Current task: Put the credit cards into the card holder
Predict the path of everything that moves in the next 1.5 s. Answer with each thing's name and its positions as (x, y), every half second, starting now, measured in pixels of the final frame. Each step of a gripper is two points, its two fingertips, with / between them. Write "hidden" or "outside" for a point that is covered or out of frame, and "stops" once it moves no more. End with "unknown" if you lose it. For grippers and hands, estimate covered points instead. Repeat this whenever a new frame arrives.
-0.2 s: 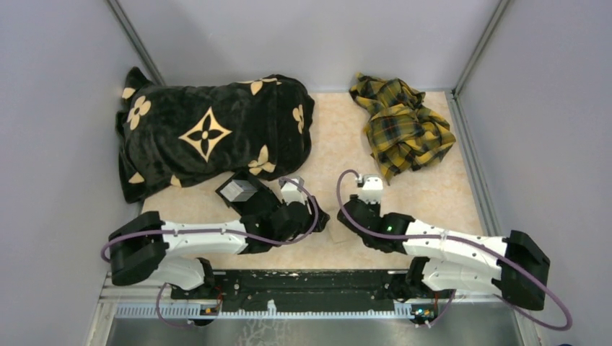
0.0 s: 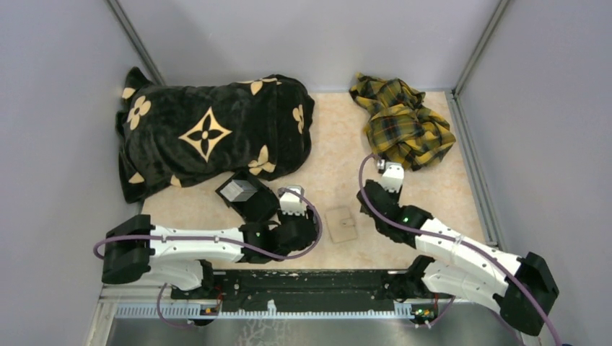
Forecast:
robot's left gripper: (302, 218)/(319, 219) (246, 195)/(266, 191) (238, 174)/(258, 172) unknown
robot's right gripper: (368, 197)/(382, 199) (370, 192)/(392, 196) (374, 184)/(402, 191) unknown

